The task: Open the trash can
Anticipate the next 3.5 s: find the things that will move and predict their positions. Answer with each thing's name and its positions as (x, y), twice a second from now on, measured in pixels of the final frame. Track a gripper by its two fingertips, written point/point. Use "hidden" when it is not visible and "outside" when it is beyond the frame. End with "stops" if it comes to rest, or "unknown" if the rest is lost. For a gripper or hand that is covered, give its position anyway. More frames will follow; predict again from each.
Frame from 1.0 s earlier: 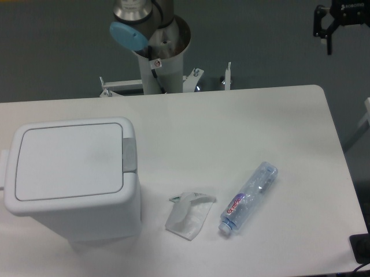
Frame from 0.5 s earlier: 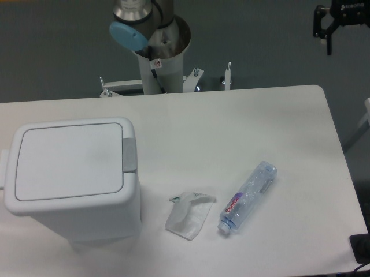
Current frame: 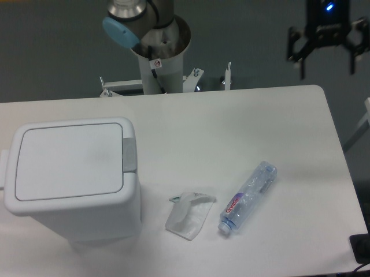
white trash can lid: (70, 161) (70, 161) (70, 161) (70, 161) (70, 161) (70, 161) (48, 152) (28, 144)
gripper: (352, 70)/(306, 76) (261, 127)/(218, 132) (199, 157)/(159, 154) (175, 168)/(134, 164) (172, 170)/(132, 165) (172, 171)/(132, 166) (172, 171)/(132, 166) (169, 172)/(129, 167)

